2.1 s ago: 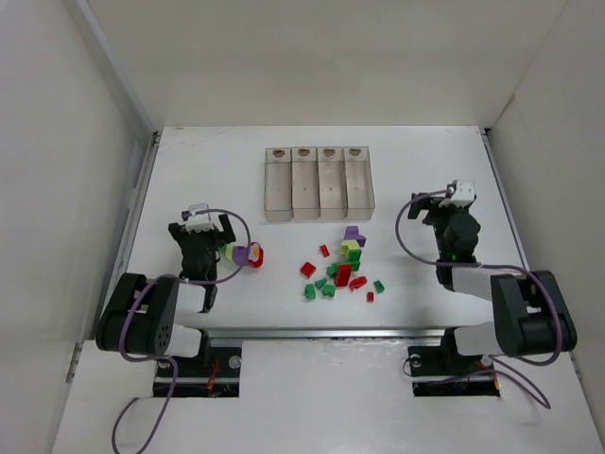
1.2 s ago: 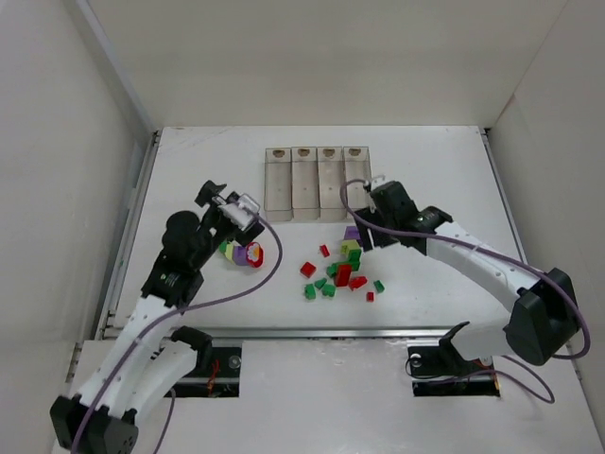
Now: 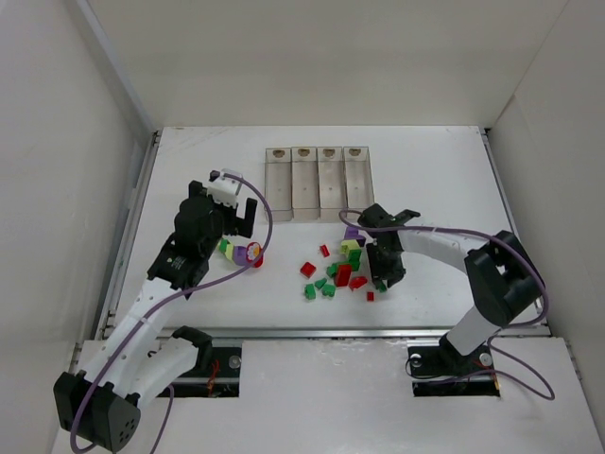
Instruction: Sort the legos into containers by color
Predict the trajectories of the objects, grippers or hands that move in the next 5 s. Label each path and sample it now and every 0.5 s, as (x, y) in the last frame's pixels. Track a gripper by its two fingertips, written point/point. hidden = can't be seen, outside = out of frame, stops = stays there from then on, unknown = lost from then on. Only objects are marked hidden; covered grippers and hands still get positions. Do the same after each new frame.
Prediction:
small green lego: (379, 286) (382, 285) hidden (363, 189) (356, 186) stops
red rounded lego with flower print: (255, 254) (255, 255) (255, 256) (255, 256) (256, 255) (257, 255) (259, 253) (279, 213) (290, 195) (294, 191) (313, 179)
purple rounded lego: (240, 254) (240, 254) (240, 255) (240, 256) hidden hidden hidden hidden (282, 205) (279, 209) (271, 220)
robot's left gripper: (215, 197)/(252, 209) (219, 198)/(255, 211) (229, 202)/(261, 221) (231, 208)/(261, 230) (233, 235)/(241, 269) (235, 244)/(236, 269) (243, 246)/(244, 257) (260, 202)/(266, 212) (273, 202)/(280, 211) (271, 203)/(278, 211) (261, 218)/(268, 226)
robot's right gripper: (378, 287)/(387, 286) (381, 263)/(385, 263) (369, 177)/(372, 177) (350, 179)/(376, 177) (333, 179)/(359, 172) (315, 194)/(339, 182) (311, 199)/(334, 187) (302, 190)/(320, 179) (284, 195)/(299, 185) (281, 196)/(287, 193) (311, 171)/(321, 172)

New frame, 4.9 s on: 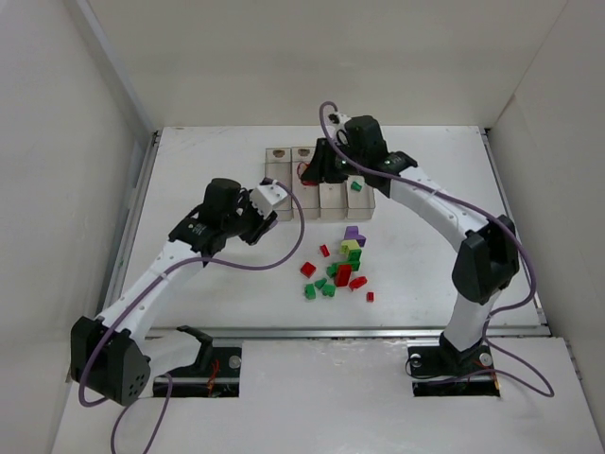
red rounded lego with flower print: (307, 174) (333, 197) (327, 197) (327, 197) (327, 197) (327, 197) hidden (327, 197) stops
purple rounded lego: (270, 220) (271, 218) (289, 209) (294, 210) (296, 211) (296, 210) (294, 209) (287, 196) (277, 189) (280, 179) (300, 161)
robot's left gripper: (262, 219)/(268, 227) (263, 215)/(270, 224) (286, 204)/(290, 215) (292, 206)/(294, 218) (295, 209)/(297, 220) (296, 208)/(298, 220) (292, 200)/(298, 231) (257, 200)/(275, 238) (246, 171)/(273, 200) (261, 184)/(270, 193) (262, 202)/(270, 211)
robot's right gripper: (301, 177)/(311, 177) (314, 189)/(340, 188) (321, 207)/(334, 180) (305, 223)/(308, 189) (297, 224)/(298, 195) (296, 221)/(296, 202) (296, 219)/(296, 206) (291, 207)/(293, 195) (276, 192)/(280, 185) (274, 190)/(278, 183) (299, 155)/(307, 154)

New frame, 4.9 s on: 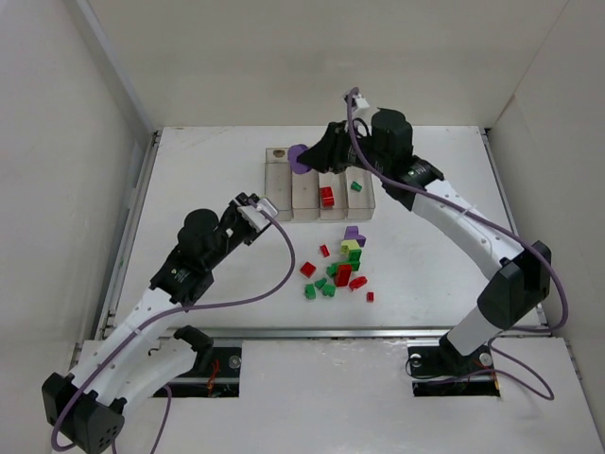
purple rounded lego: (300, 159) (301, 178) (302, 186) (306, 173) (306, 171) (306, 171) (306, 171) (306, 171) hidden (306, 171) (306, 171)
lime lego: hidden hidden hidden (299, 215) (307, 207) (309, 205) (310, 191) (303, 155) hidden (280, 171) hidden
green lego: hidden hidden hidden hidden (303, 219) (302, 220) (297, 225) hidden hidden hidden (293, 202)
green square lego: hidden hidden hidden hidden (302, 226) (301, 229) (294, 237) (280, 250) hidden hidden (289, 190)
robot's left gripper: (261, 199)/(269, 208) (270, 218)/(277, 228) (279, 223)/(285, 233) (302, 214)/(304, 225) (312, 210)/(313, 221) (312, 210)/(312, 221) (311, 211)/(311, 223) (280, 231)/(284, 241) (260, 223)/(267, 232) (275, 214)/(281, 223) (298, 185)/(303, 196)
robot's right gripper: (297, 158)/(304, 157) (297, 176)/(306, 177) (293, 175)/(317, 175) (332, 193)/(341, 163) (314, 222)/(313, 195) (306, 223)/(304, 199) (303, 212)/(303, 199) (290, 157)/(297, 149) (275, 175)/(285, 170) (291, 168)/(308, 157) (320, 211)/(323, 181)

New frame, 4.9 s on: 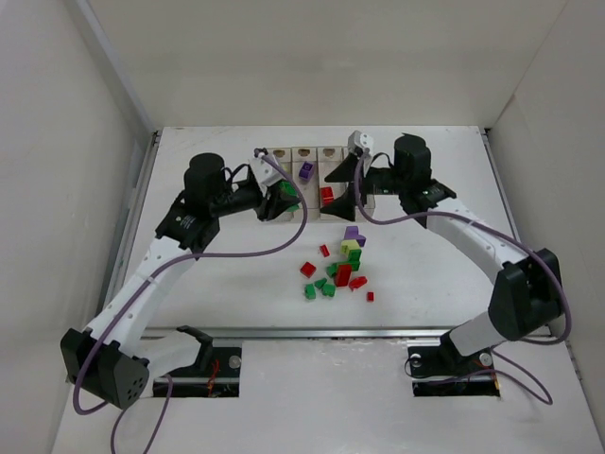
green lego: (291, 201) (300, 204) (303, 204) (298, 208) hidden hidden (359, 194) hidden (359, 194) stops
green square lego: (287, 189) (297, 191) (301, 190) (300, 184) (294, 181) (286, 181) (288, 185) (299, 191) (303, 185) (298, 174) (295, 169)
robot's left gripper: (295, 187)/(300, 198) (308, 191)/(311, 202) (312, 190)/(315, 201) (309, 184)/(313, 196) (300, 173)/(306, 183) (293, 180)/(300, 189) (295, 182)/(302, 191) (310, 193)/(314, 204) (314, 185)/(318, 197) (307, 172)/(312, 182) (305, 166)/(311, 176)
robot's right gripper: (320, 209)/(324, 181) (310, 218)/(307, 184) (298, 219)/(295, 198) (294, 214)/(293, 203) (318, 194)/(324, 190) (348, 178)/(366, 178) (340, 175)/(361, 164) (316, 210)/(315, 179) (307, 211)/(300, 183) (300, 204)/(294, 182) (298, 194)/(294, 182)

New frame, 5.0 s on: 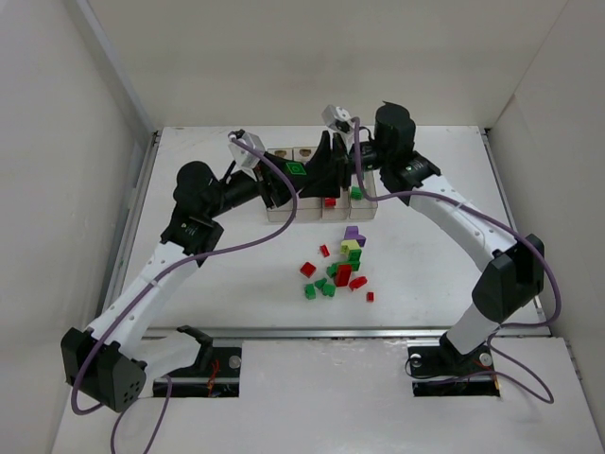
lime lego: hidden (302, 181) (304, 182) (302, 184) hidden hidden hidden (285, 204) (281, 202) stops
green square lego: (295, 169) (289, 174) (293, 178) (292, 180) (289, 182) hidden hidden (259, 219) hidden hidden (200, 241)
robot's left gripper: (305, 166)/(311, 176) (304, 166)/(315, 186) (306, 175)/(311, 185) (303, 177)/(309, 186) (292, 172)/(300, 180) (276, 181)/(283, 187) (280, 187)/(287, 194) (282, 187)/(289, 195) (272, 186)/(281, 195) (203, 185)/(228, 203) (190, 230)/(214, 245)
robot's right gripper: (298, 194)/(294, 182) (300, 196)/(297, 186) (301, 186)/(301, 186) (301, 183)/(301, 183) (315, 170)/(315, 170) (324, 175)/(324, 175) (326, 177)/(327, 177) (326, 180)/(327, 179) (326, 182)/(327, 180) stops

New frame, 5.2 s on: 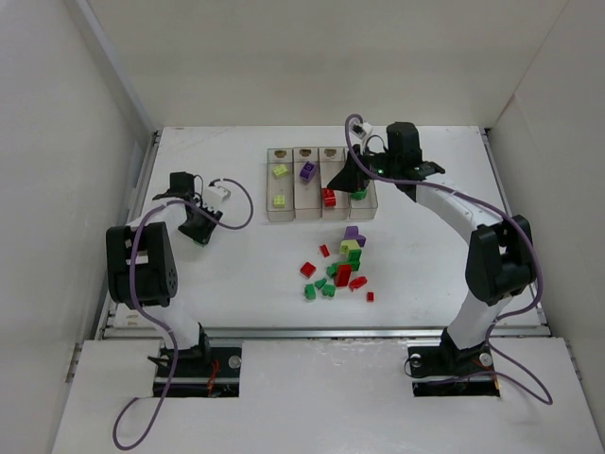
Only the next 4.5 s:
green square lego: (200, 240) (203, 239) hidden hidden hidden (358, 175) (358, 175) (358, 175) hidden hidden
red square lego: (307, 270) (307, 270) (307, 270) (307, 270) (307, 270) (307, 270) (307, 270) hidden hidden (337, 186)
robot's left gripper: (199, 236)/(207, 241) (216, 207)/(223, 212) (344, 155)/(350, 162) (356, 156)/(370, 182) (308, 135)/(336, 158) (210, 196)/(248, 202) (199, 206)/(238, 209) stops
robot's right gripper: (326, 186)/(328, 184) (337, 175)/(339, 174) (426, 145)/(431, 147) (430, 150)/(447, 155) (392, 176)/(425, 175) (302, 260)/(319, 237) (298, 274)/(309, 258) (300, 272)/(306, 264) (325, 174)/(335, 173) (317, 177)/(345, 173)

